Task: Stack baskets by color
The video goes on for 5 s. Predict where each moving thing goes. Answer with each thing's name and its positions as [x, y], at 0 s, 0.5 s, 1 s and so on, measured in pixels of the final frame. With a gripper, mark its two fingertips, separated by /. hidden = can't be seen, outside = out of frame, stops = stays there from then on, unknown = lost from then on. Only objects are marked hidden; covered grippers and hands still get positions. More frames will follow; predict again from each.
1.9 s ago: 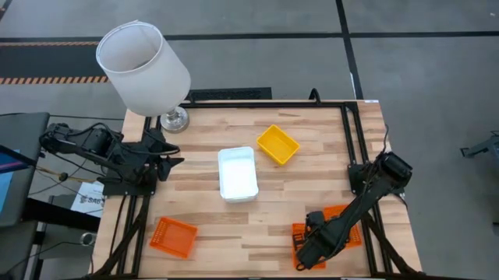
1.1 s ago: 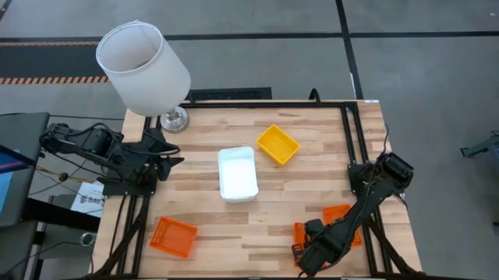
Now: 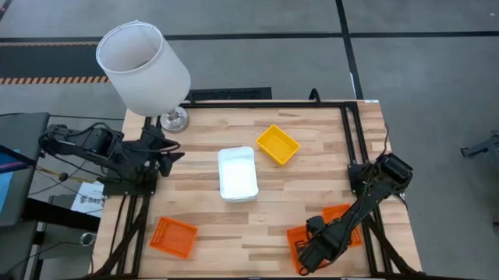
orange plastic basket: [308, 248] [316, 226] [343, 223] [334, 226] [316, 222] [307, 225] [304, 229] stops
orange plastic basket: [342, 226] [342, 226] [342, 226] [334, 227] [317, 224] [307, 226] [304, 229] stops
robot's left gripper: [178, 144]/[184, 153] [177, 138]/[184, 147] [176, 135]/[184, 144] [176, 135]/[184, 143] [176, 135]/[184, 143] [176, 135]/[184, 144] [176, 135]/[184, 144] [177, 136]/[184, 145] [175, 188]/[173, 199] [177, 208]/[174, 221] [178, 215]/[182, 227]
robot's right gripper: [319, 245]/[320, 245] [330, 224]/[330, 224] [358, 217]/[358, 217] [347, 222]/[348, 222] [328, 217]/[328, 217] [316, 226]/[317, 225] [315, 208]/[321, 207] [282, 197]/[287, 193] [251, 209]/[253, 206] [260, 230]/[262, 226] [279, 243]/[278, 238]

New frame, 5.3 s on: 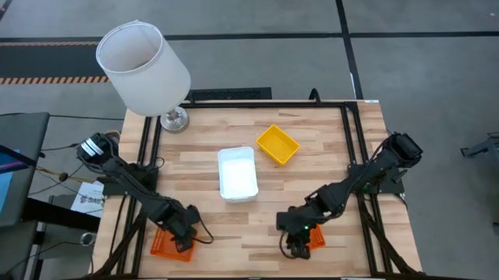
orange plastic basket: [174, 241] [206, 236] [238, 230] [245, 223] [244, 223] [243, 223] [243, 223] [247, 229] [252, 233] [278, 235] [310, 235]
robot's left gripper: [184, 227]/[187, 238] [218, 223]/[218, 223] [242, 211]/[242, 211] [239, 205]/[239, 205] [232, 203]/[237, 204] [232, 206]/[241, 209] [232, 205]/[241, 209] [233, 204]/[242, 207] [232, 208]/[240, 213] [235, 201]/[241, 206] [235, 186]/[240, 191]
robot's right gripper: [286, 250]/[286, 244] [302, 262]/[302, 256] [295, 246]/[295, 240] [275, 228]/[278, 225] [266, 233]/[272, 228] [258, 224]/[265, 222] [258, 216]/[265, 214] [254, 220]/[260, 219] [259, 219]/[259, 218] [278, 213]/[278, 213] [317, 218]/[318, 218]

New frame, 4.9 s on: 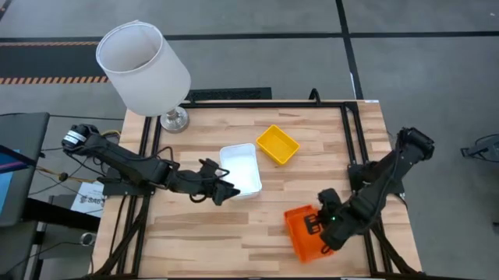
orange plastic basket: [310, 236] [308, 228] [305, 221] stops
robot's left gripper: [234, 186]/[239, 191] [235, 186]/[240, 191] [235, 185]/[240, 190] [235, 184]/[240, 189] [235, 183]/[240, 187] [200, 145]/[196, 154] [147, 137]/[137, 152] [180, 156]/[175, 169] [192, 169]/[187, 181] [194, 170]/[190, 182] [194, 171]/[190, 184]
robot's right gripper: [317, 216]/[317, 215] [318, 212]/[319, 212] [313, 204]/[314, 204] [309, 208]/[309, 208] [307, 207]/[312, 205] [301, 168]/[304, 162] [319, 150]/[320, 142] [314, 163]/[313, 157] [311, 168]/[311, 161] stops

